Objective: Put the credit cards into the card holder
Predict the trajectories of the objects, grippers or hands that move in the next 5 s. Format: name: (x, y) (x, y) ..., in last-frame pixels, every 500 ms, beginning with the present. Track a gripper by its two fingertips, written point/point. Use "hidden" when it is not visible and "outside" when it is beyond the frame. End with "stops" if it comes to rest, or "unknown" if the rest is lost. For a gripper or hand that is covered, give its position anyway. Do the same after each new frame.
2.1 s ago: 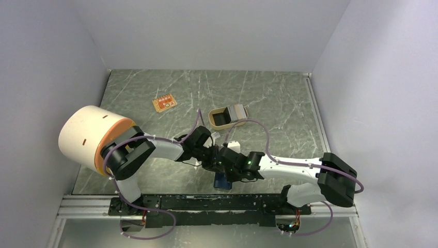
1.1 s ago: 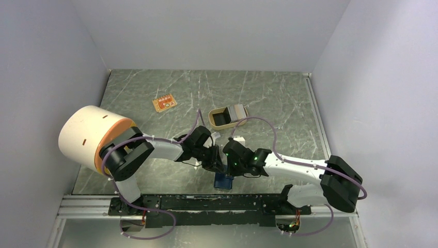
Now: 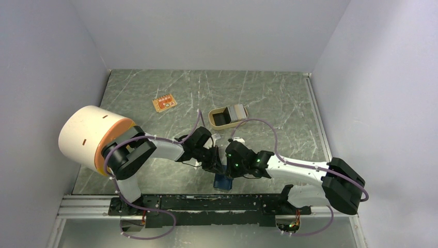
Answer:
robot's left gripper: (225, 174)/(225, 174) (225, 174)/(225, 174) (225, 175)/(225, 175) (225, 176)/(225, 176) (225, 177)/(225, 177) (225, 177)/(225, 177) (224, 177)/(224, 177) (217, 175)/(220, 174) (216, 181)/(217, 180) stops

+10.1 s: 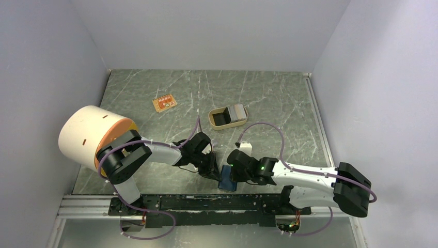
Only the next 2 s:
robot's left gripper: (221, 180)/(221, 180) (221, 180)/(221, 180) (221, 180)/(221, 180) (220, 178)/(221, 178) (207, 129)/(217, 127)
robot's right gripper: (230, 177)/(232, 177) (230, 177)/(232, 177) (230, 178)/(231, 177) (229, 176)/(232, 175) (221, 136)/(242, 136)

